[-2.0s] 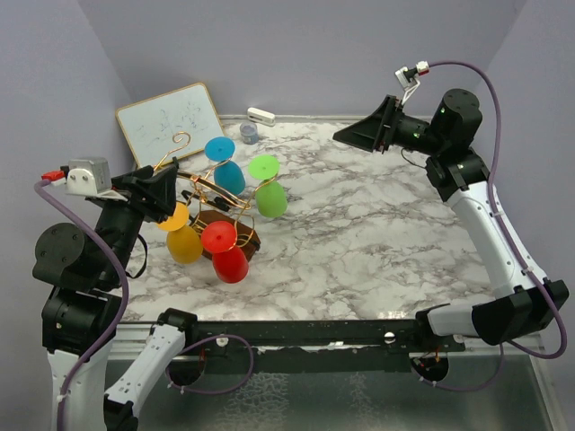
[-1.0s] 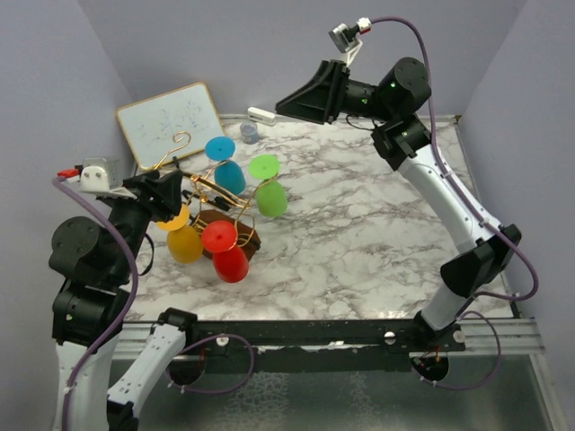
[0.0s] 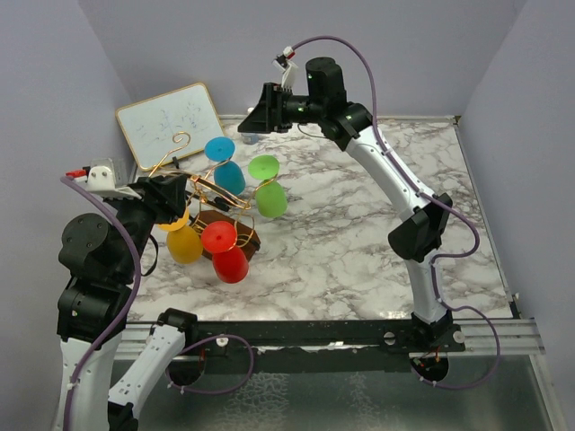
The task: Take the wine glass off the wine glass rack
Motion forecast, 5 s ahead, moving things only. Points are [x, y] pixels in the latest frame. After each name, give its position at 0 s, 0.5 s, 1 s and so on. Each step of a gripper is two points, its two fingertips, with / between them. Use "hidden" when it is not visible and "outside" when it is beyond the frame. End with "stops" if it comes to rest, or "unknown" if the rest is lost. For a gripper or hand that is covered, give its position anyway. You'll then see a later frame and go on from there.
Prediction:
blue wine glass: [226, 169] [226, 169] [226, 169] [226, 169] [226, 169] [226, 167] [232, 155] [235, 152] [229, 159] [222, 161] [217, 161]
robot's left gripper: [166, 175]/[184, 174] [168, 180]/[186, 179] [170, 184]/[187, 183] [172, 186]/[190, 185] stops
robot's right gripper: [239, 129]/[249, 128] [234, 135]/[246, 132] [228, 143]/[242, 140] [224, 144]/[236, 140] [222, 145]/[231, 142] [224, 145]/[228, 144] [223, 139]/[225, 139] [226, 140]/[228, 140] [220, 142]/[221, 142] [212, 145]/[212, 145] [209, 148]/[209, 147]

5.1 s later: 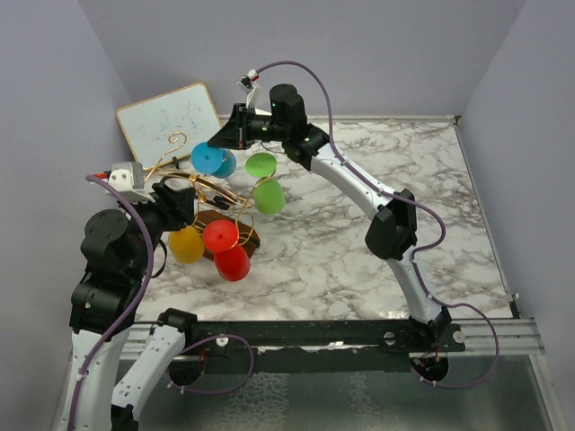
blue wine glass: [216, 161] [213, 148] [227, 129] [272, 129] [339, 160] [353, 178] [338, 191] [335, 189] [332, 189] [324, 190] [326, 191]
robot's left gripper: [176, 189]/[193, 187] [178, 188]/[195, 186] [180, 185]/[197, 183] [199, 168]/[216, 168] [248, 154]/[258, 166] [277, 185]/[279, 195] [299, 202]/[301, 213] [320, 215]/[321, 226] [320, 223]/[320, 223] [315, 228]/[315, 228] [317, 227]/[317, 227]
robot's right gripper: [207, 145]/[208, 145] [204, 133]/[204, 132] [218, 118]/[220, 117] [276, 69]/[278, 68] [341, 156]/[342, 154] [340, 198]/[341, 196] [332, 198]/[333, 195] [331, 198]/[332, 196] [334, 210]/[340, 195] [337, 233]/[340, 217] [326, 231]/[328, 222]

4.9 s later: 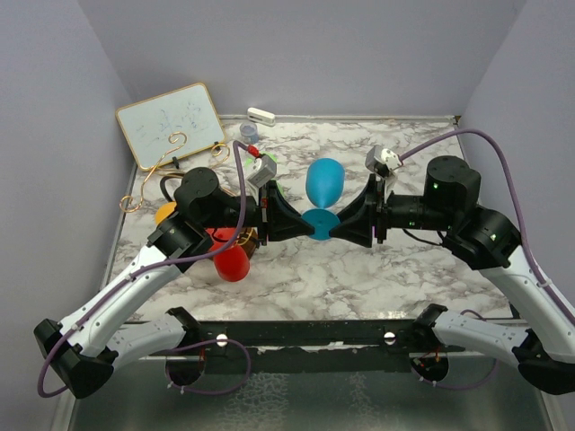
blue wine glass: [324, 192] [336, 188] [362, 176] [368, 156] [341, 154] [333, 155] [319, 166] [275, 182] [260, 201] stops
robot's left gripper: [315, 228]/[315, 229] [317, 221]/[318, 224] [288, 204]/[300, 208] [298, 208]/[309, 204] [300, 208]/[310, 202] [307, 201]/[315, 194] [314, 196]/[314, 195] [260, 190]/[261, 190] [218, 203]/[218, 203] [215, 207]/[215, 207] [220, 204]/[220, 204]
robot's right gripper: [329, 230]/[332, 219] [325, 225]/[325, 223] [352, 218]/[353, 216] [351, 192]/[353, 189] [332, 195]/[333, 193] [320, 195]/[321, 193] [317, 198]/[320, 191] [332, 212]/[342, 194] [316, 158]/[319, 156] [297, 187]/[309, 167] [288, 198]/[296, 186]

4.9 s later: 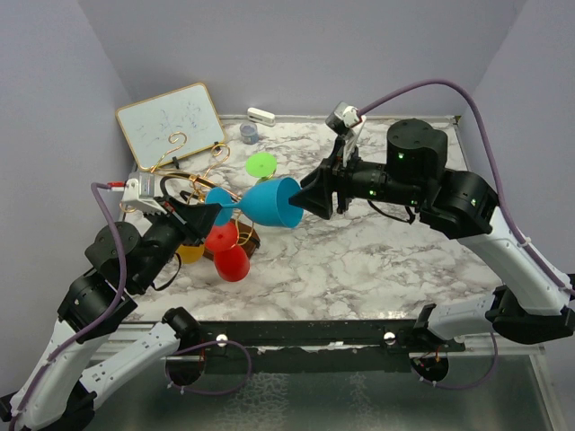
blue wine glass: [262, 203] [271, 196] [327, 135] [346, 147] [362, 171] [368, 195] [370, 198] stops
robot's left gripper: [219, 204]/[220, 204] [216, 203]/[228, 202] [202, 208]/[220, 204] [216, 196]/[235, 194] [230, 190]/[252, 189] [226, 170]/[252, 169] [211, 160]/[237, 157] [197, 150]/[224, 146] [210, 157]/[231, 150] [200, 162]/[222, 158] [194, 167]/[216, 164]
robot's right gripper: [290, 198]/[300, 183] [294, 189]/[296, 187] [361, 130]/[364, 130] [370, 140]/[372, 141] [382, 174]/[384, 175] [387, 198]/[389, 199] [383, 193]/[391, 194] [367, 171]/[388, 174] [308, 152]/[319, 152] [270, 158]/[281, 158] [262, 163]/[270, 162]

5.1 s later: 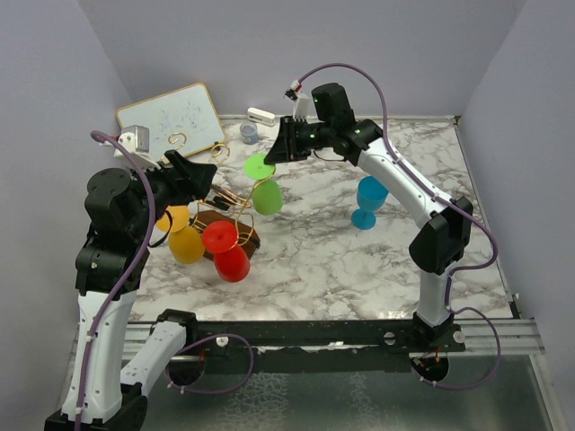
green wine glass: [265, 186] [268, 179] [274, 171] [279, 173] [274, 178] [260, 177] [301, 151] [350, 122] [335, 124] [311, 131] [286, 137]
robot's left gripper: [192, 168]/[214, 165] [193, 172]/[216, 169] [193, 173]/[215, 170] [193, 175]/[215, 172] [195, 177]/[216, 174] [195, 177]/[216, 174] [197, 178]/[218, 174] [225, 164]/[241, 161] [248, 178]/[254, 177] [254, 182]/[257, 174] [257, 177]/[258, 166]
robot's right gripper: [264, 162]/[267, 161] [264, 157]/[266, 157] [266, 157]/[267, 157] [276, 157]/[277, 157] [272, 164]/[273, 164] [255, 161]/[256, 161] [255, 137]/[256, 137] [347, 154]/[349, 152] [349, 187]/[351, 185] [313, 182]/[314, 180] [276, 194]/[277, 192]

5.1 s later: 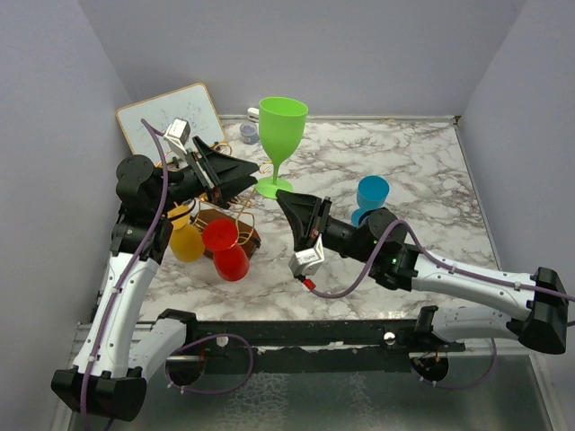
green wine glass: [281, 138] [288, 139] [290, 141] [280, 152] [278, 174] [274, 189] [268, 197] [267, 194] [268, 189] [269, 184] [272, 182]
robot's left gripper: [257, 177]/[258, 165] [255, 178]/[257, 166] [255, 177]/[257, 165] [258, 174]/[258, 173] [256, 177]/[256, 177] [238, 184]/[238, 184] [228, 191]/[228, 191] [228, 189]/[229, 189] [228, 184]/[229, 184] [230, 181]/[230, 180] [206, 182]/[223, 177]
robot's right gripper: [275, 193]/[276, 191] [282, 190]/[283, 189] [262, 199]/[263, 198] [256, 197]/[257, 196] [297, 212]/[307, 199] [326, 179]/[333, 173] [321, 160]/[331, 154] [320, 182]/[327, 170] [301, 183]/[307, 174] [291, 177]/[293, 174] [300, 161]/[301, 159]

